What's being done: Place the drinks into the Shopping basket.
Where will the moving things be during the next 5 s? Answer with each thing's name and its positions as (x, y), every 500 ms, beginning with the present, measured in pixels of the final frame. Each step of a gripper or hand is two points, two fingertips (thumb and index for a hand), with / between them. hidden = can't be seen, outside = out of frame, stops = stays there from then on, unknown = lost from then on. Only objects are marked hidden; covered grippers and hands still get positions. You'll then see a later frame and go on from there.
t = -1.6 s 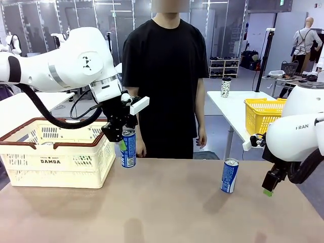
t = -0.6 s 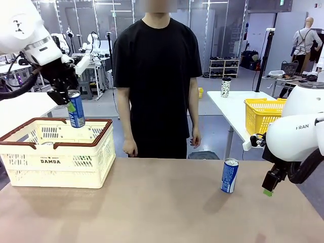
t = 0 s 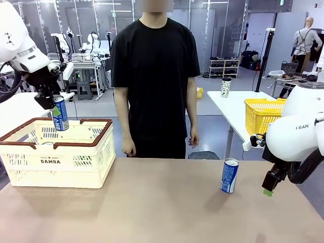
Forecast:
blue drink can: (59, 113) (59, 120) (59, 126) (60, 132) (64, 136) (66, 145) (67, 149) (67, 152) stops
hand on the left: (135, 154)/(131, 156) (131, 153)/(127, 155) (127, 152)/(124, 154) (125, 151)/(121, 153) (125, 151)/(122, 152) (128, 151)/(125, 153) (131, 152)/(128, 154) stops
hand on the right: (189, 143)/(192, 148) (186, 144)/(189, 149) (184, 146)/(185, 150) (181, 147)/(183, 151) (182, 147)/(183, 151) (184, 146)/(185, 151) (187, 146)/(188, 151) stops
robot's left gripper: (57, 114)/(61, 105) (54, 118)/(56, 110) (55, 119)/(57, 110) (57, 131)/(60, 124) (62, 136)/(65, 129) (63, 144)/(66, 138) (64, 150)/(67, 143) (64, 152)/(67, 146) (61, 152)/(67, 143) (58, 150)/(65, 140) (58, 150)/(66, 140)

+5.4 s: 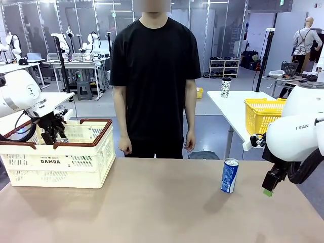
robot's left gripper: (58, 150)/(65, 140) (60, 146)/(67, 136) (53, 133)/(61, 121) (33, 132)/(45, 118) (27, 142)/(42, 127) stops
robot's right gripper: (280, 180)/(267, 194) (280, 180)/(267, 194) (280, 180)/(267, 194) (280, 180)/(267, 194) (280, 180)/(267, 194) (263, 163)/(250, 176) (244, 153)/(232, 164) (238, 153)/(229, 164) (237, 159)/(228, 169) (236, 166)/(227, 175) (234, 168)/(228, 175)

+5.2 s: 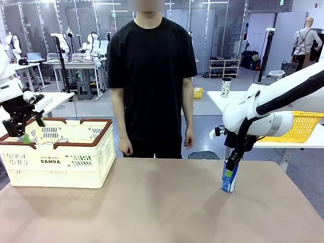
blue drink can: (230, 175) (230, 171) (232, 165) (234, 158) (230, 161) (205, 164) (181, 166) (166, 172) (163, 179) (163, 182) (163, 182)
robot's right gripper: (232, 170)/(229, 175) (231, 170)/(229, 174) (235, 158)/(230, 165) (238, 150)/(233, 158) (238, 154)/(233, 162) (213, 156)/(208, 165) (181, 158)/(177, 168) (168, 164)/(163, 174) (166, 171)/(162, 180) (166, 175)/(161, 184) (167, 171)/(160, 186)

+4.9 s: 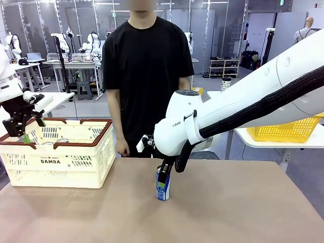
hand on the left: (129, 154)/(125, 156) (129, 154)/(125, 156) (130, 154)/(125, 156) (130, 154)/(126, 156) (129, 154)/(125, 156) (127, 154)/(123, 155) (127, 153)/(123, 155) (131, 154)/(127, 155) (137, 154)/(133, 155) (142, 154)/(139, 155) (148, 154)/(145, 156)
hand on the right: (181, 144)/(183, 149) (182, 144)/(183, 149) (182, 144)/(184, 149) (183, 144)/(184, 149) (182, 144)/(183, 149) (179, 144)/(181, 149) (179, 144)/(181, 149) (183, 144)/(185, 149) (188, 144)/(190, 149) (194, 145)/(196, 150) (200, 145)/(202, 150)
robot's left gripper: (28, 142)/(43, 127) (28, 142)/(43, 127) (28, 142)/(43, 127) (27, 142)/(43, 127) (27, 142)/(42, 127) (27, 142)/(43, 127) (39, 132)/(55, 116) (90, 136)/(107, 120) (99, 141)/(116, 126) (102, 143)/(119, 128) (133, 156)/(151, 142)
robot's right gripper: (167, 172)/(160, 186) (168, 169)/(160, 184) (175, 162)/(168, 177) (196, 162)/(191, 177) (239, 167)/(236, 184) (252, 174)/(250, 192) stops

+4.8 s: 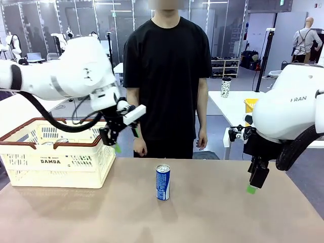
blue drink can: (163, 182) (163, 182) (163, 182) (163, 182) (163, 182) (163, 182) (164, 182) (164, 181) (160, 166) (154, 147) (151, 142)
hand on the left: (146, 154)/(142, 155) (150, 154)/(147, 156) (147, 153)/(144, 155) (144, 153)/(140, 155) (140, 153)/(136, 155) (136, 153)/(132, 155) (132, 153)/(128, 155) (127, 153)/(124, 155) (123, 153)/(120, 154) (121, 152)/(117, 154) (120, 152)/(117, 154)
hand on the right: (197, 145)/(199, 150) (202, 145)/(205, 150) (201, 145)/(203, 150) (196, 145)/(199, 150) (191, 144)/(193, 149) (186, 144)/(189, 149) (183, 144)/(185, 149) (180, 144)/(182, 149) (176, 145)/(178, 149) (174, 145)/(176, 150) (173, 144)/(175, 150)
robot's left gripper: (120, 150)/(137, 136) (146, 166)/(165, 153) (153, 167)/(171, 156) (154, 171)/(172, 161) (156, 176)/(174, 167) (160, 181)/(174, 173) (164, 180)/(170, 177) (161, 181)/(172, 175) (156, 166)/(168, 160) (149, 143)/(162, 138) (145, 141)/(158, 135)

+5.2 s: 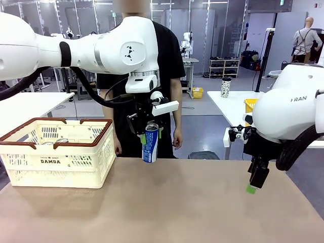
blue drink can: (150, 143) (148, 142) (119, 118) (95, 108) (73, 101) (75, 108) (76, 117) (76, 126) (76, 135) (76, 144) (78, 149)
robot's left gripper: (145, 142)/(159, 137) (144, 141)/(157, 136) (114, 118)/(126, 112) (79, 102)/(88, 95) (70, 101)/(79, 95) (71, 110)/(80, 103) (72, 118)/(81, 112) (72, 121)/(82, 115) (68, 137)/(78, 131) (71, 144)/(80, 138) (73, 151)/(82, 144)

